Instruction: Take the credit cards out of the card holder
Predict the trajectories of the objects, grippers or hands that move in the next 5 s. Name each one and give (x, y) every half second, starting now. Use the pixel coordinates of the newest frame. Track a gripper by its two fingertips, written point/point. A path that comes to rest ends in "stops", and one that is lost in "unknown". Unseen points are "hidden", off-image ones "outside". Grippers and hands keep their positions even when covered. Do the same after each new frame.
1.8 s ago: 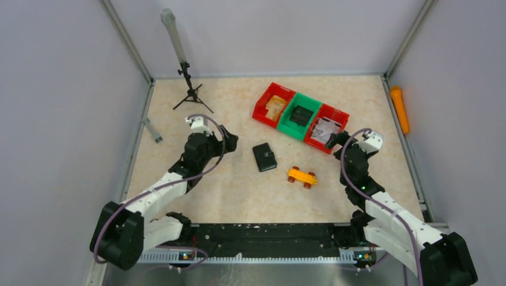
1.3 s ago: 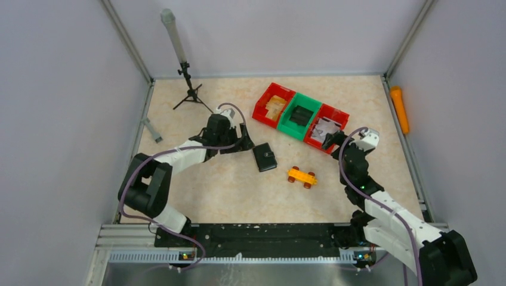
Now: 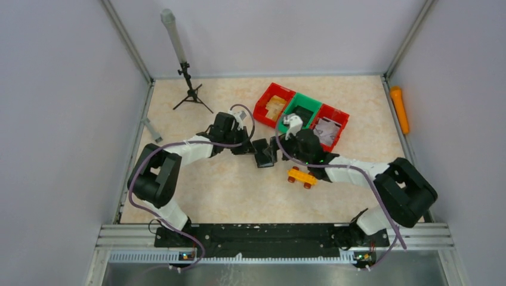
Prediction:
robot's left gripper: (256, 152)/(256, 152) (259, 152)/(259, 152) (258, 151)/(258, 151) (257, 151)/(257, 151) (257, 151)/(257, 151) (256, 151)/(257, 151) (246, 150)/(263, 148) (252, 152)/(264, 151) (251, 156)/(264, 154) (250, 151)/(250, 151) (241, 148)/(241, 148)
robot's right gripper: (266, 150)/(283, 142) (262, 154)/(280, 146) (265, 150)/(284, 143) (294, 141)/(315, 139) (269, 152)/(286, 145) (277, 149)/(278, 149) (280, 144)/(280, 144) (281, 144)/(281, 144) (281, 145)/(281, 145) (280, 144)/(286, 143) (299, 138)/(316, 138)

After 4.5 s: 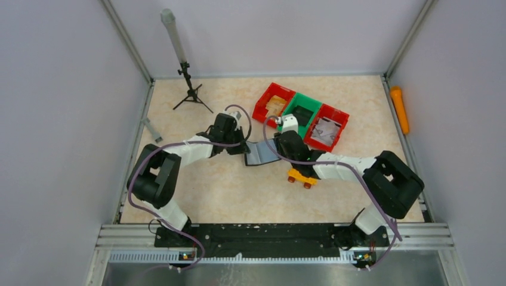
joined red and green bins: (300, 117) (300, 117) (300, 117) (304, 122) (317, 134) (320, 136) (320, 133) stops
robot's left gripper: (249, 151)/(249, 151) (241, 148)/(241, 148) (242, 148)/(242, 148) (242, 149)/(242, 149) (242, 149)/(242, 149) (241, 150)/(241, 150) (241, 150)/(241, 150) (249, 154)/(249, 154) (249, 153)/(250, 153) (246, 155)/(257, 153) (249, 153)/(265, 153)
robot's right gripper: (280, 145)/(287, 143) (299, 137)/(317, 138) (300, 122)/(320, 128) (312, 128)/(318, 130) (327, 146)/(331, 148) (319, 139)/(332, 146) (287, 137)/(304, 134) (271, 145)/(285, 141) (283, 147)/(284, 147) (277, 150)/(278, 150) (272, 149)/(272, 149)

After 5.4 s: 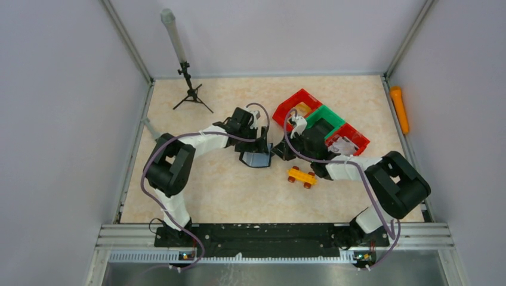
robot's left gripper: (250, 152)/(267, 153) (253, 152)/(263, 153) (250, 153)/(264, 152) (249, 153)/(265, 152) (249, 153)/(265, 152) (250, 152)/(268, 152) (248, 150)/(267, 152) (249, 151)/(268, 154) (250, 150)/(261, 152) (251, 155)/(257, 155) (251, 155)/(256, 155)
robot's right gripper: (272, 149)/(272, 149) (276, 149)/(276, 149) (279, 149)/(279, 149) (279, 149)/(280, 149) (279, 149)/(279, 149) (278, 150)/(278, 149) (278, 150)/(278, 150) (278, 150)/(279, 150) (279, 151)/(280, 151) (272, 148)/(284, 147) (272, 154)/(276, 153)

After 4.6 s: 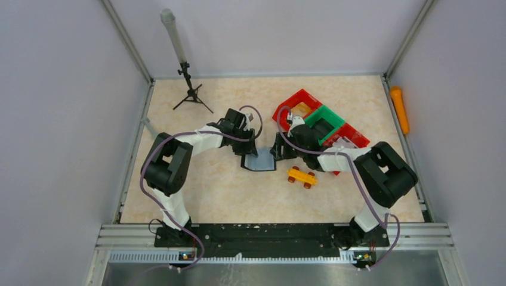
robot's left gripper: (251, 155)/(257, 155) (250, 155)/(256, 155) (247, 154)/(265, 154) (245, 153)/(264, 155) (230, 151)/(250, 153) (223, 146)/(244, 146) (247, 153)/(266, 158) (244, 151)/(263, 158) (233, 151)/(254, 156) (228, 152)/(248, 153) (242, 151)/(261, 153)
robot's right gripper: (271, 151)/(283, 149) (273, 155)/(273, 155) (271, 151)/(271, 151) (272, 152)/(272, 152) (274, 149)/(274, 149) stops

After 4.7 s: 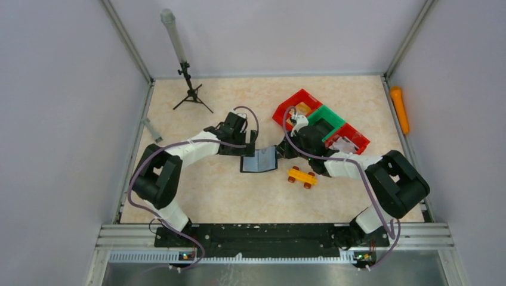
black card holder: (259, 160) (259, 160) (260, 160) (264, 161) (261, 161) (260, 161) (257, 160) (252, 157) stops
robot's left gripper: (233, 153)/(253, 155) (238, 152)/(256, 153) (241, 158)/(247, 158) (246, 158)/(246, 158) (246, 151)/(249, 150) (247, 159)/(249, 158) (245, 157)/(245, 157) (238, 154)/(238, 154) (236, 153)/(236, 153) (233, 153)/(241, 151) (236, 149)/(252, 148)
robot's right gripper: (276, 147)/(277, 147) (277, 148)/(277, 148) (277, 148)/(277, 148) (277, 148)/(277, 148) (276, 148)/(276, 148) (276, 149)/(276, 149) (270, 154)/(277, 152) (265, 152)/(279, 150) (268, 153)/(278, 152) (272, 153)/(273, 153) (271, 149)/(272, 149)

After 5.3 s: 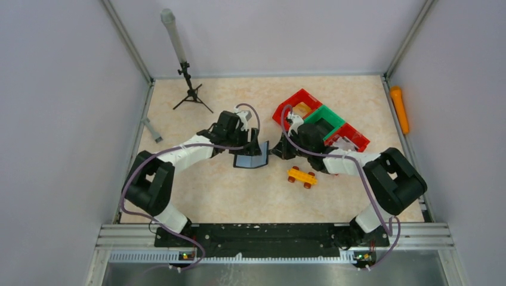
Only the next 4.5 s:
black card holder: (251, 156) (251, 156) (251, 156) (252, 154) (253, 151) (254, 150) (254, 150) (258, 151) (261, 152) (263, 152)
robot's left gripper: (246, 152)/(260, 153) (248, 155)/(263, 157) (245, 155)/(261, 157) (245, 156)/(261, 159) (238, 150)/(254, 153) (241, 150)/(250, 151) (230, 149)/(244, 148) (236, 151)/(247, 150) (242, 154)/(246, 153) (247, 157)/(251, 156)

